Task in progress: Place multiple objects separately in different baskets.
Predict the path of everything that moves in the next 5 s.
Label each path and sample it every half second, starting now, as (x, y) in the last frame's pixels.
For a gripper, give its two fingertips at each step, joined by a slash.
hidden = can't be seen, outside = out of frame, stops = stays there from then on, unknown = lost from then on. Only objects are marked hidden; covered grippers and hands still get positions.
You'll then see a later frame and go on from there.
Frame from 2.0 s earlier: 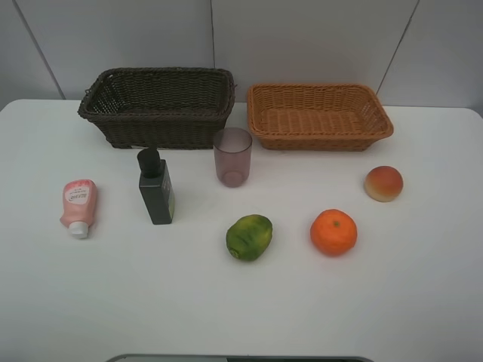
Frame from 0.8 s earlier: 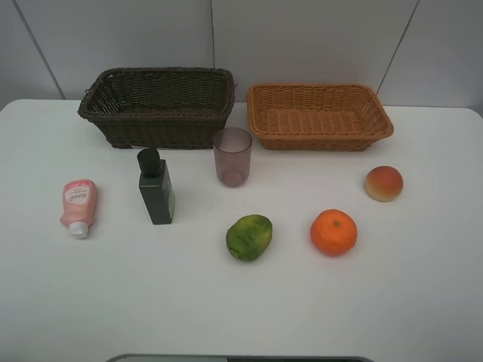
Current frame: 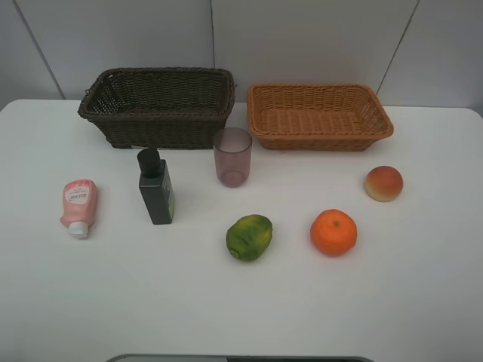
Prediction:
right gripper: outside outside outside (408, 157)/(474, 168) (369, 156)/(426, 161) (362, 167)/(415, 168) (361, 179)/(412, 179) (356, 181)/(404, 181) (358, 192)/(401, 189) (361, 192)/(400, 189) (366, 191)/(405, 186)

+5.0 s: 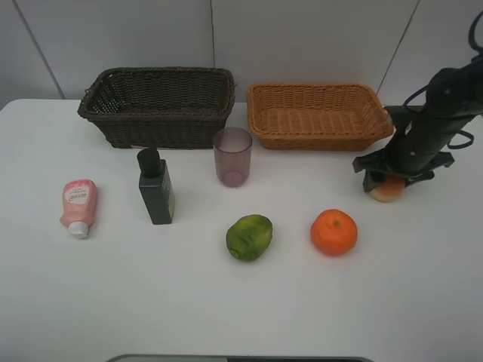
red-yellow peach: (386, 184) (385, 149) (366, 113) (329, 94) (315, 110) (315, 113) (315, 121) stops
right gripper: (366, 191)/(405, 186) (362, 158)/(404, 152) (344, 122)/(386, 114) (311, 102)/(348, 94) (298, 116)/(331, 112) (295, 119)/(336, 115) (294, 119)/(341, 116) (301, 156)/(356, 153) (303, 192)/(360, 190) (303, 224)/(362, 225) (305, 237)/(359, 237)

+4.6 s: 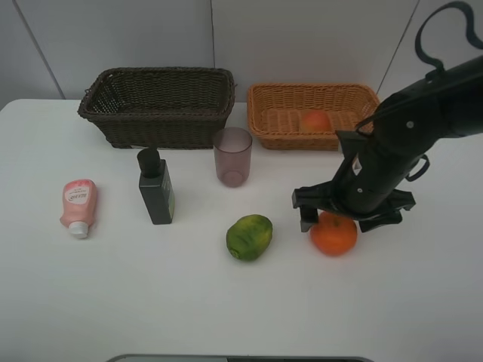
orange: (334, 232) (334, 232) (334, 232) (337, 231) (342, 219) (345, 163) (351, 108) (352, 100) (350, 101) (350, 106) (350, 110)
right gripper: (303, 231)/(362, 232) (306, 238)/(358, 238) (308, 244)/(355, 244) (312, 243)/(359, 242) (316, 233)/(364, 230) (320, 177)/(366, 173) (328, 121)/(370, 119) (330, 110)/(368, 110) (328, 109)/(365, 110) (312, 116)/(353, 114) (294, 124)/(340, 119)

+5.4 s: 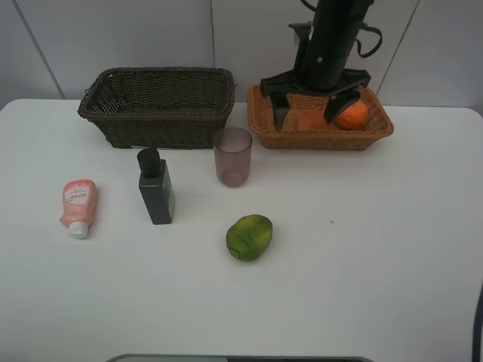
green mango: (249, 238) (249, 238) (249, 238) (249, 238) (249, 238) (249, 238) (250, 238) (251, 238) (254, 234) (271, 209) (300, 152)
right gripper: (278, 130)/(328, 123) (234, 160)/(289, 148) (225, 190)/(283, 179) (234, 212)/(292, 212) (231, 218)/(289, 227) (227, 230)/(283, 241) (226, 233)/(278, 246) (229, 235)/(272, 246) (232, 232)/(276, 242) (247, 211)/(293, 211) (276, 160)/(320, 146)

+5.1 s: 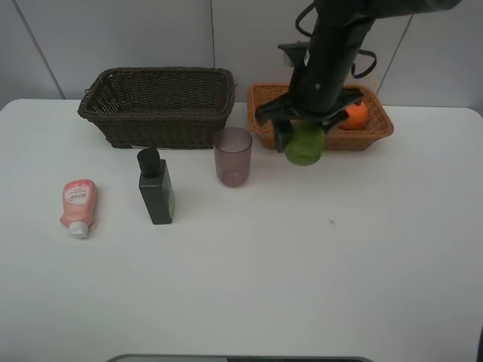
green mango: (305, 143) (308, 91) (290, 89) (284, 98) (279, 106) (277, 110) stops
right gripper: (281, 152)/(325, 136) (286, 93)/(327, 84) (274, 90)/(307, 84) (270, 98)/(301, 94) (270, 99)/(305, 95) (289, 101)/(333, 97) (347, 118)/(403, 118) (401, 117)/(469, 116) outside outside outside

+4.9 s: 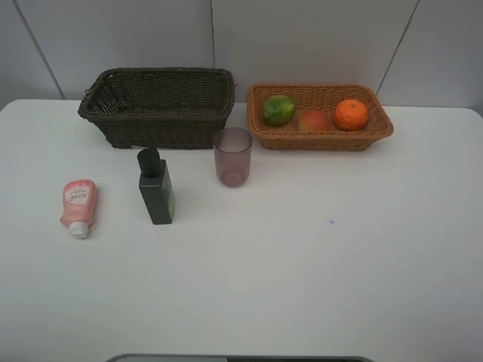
left gripper: outside outside outside outside outside outside outside (8, 178)/(62, 169) (27, 193)/(79, 183) (45, 207)/(95, 196) (59, 215)/(103, 204)

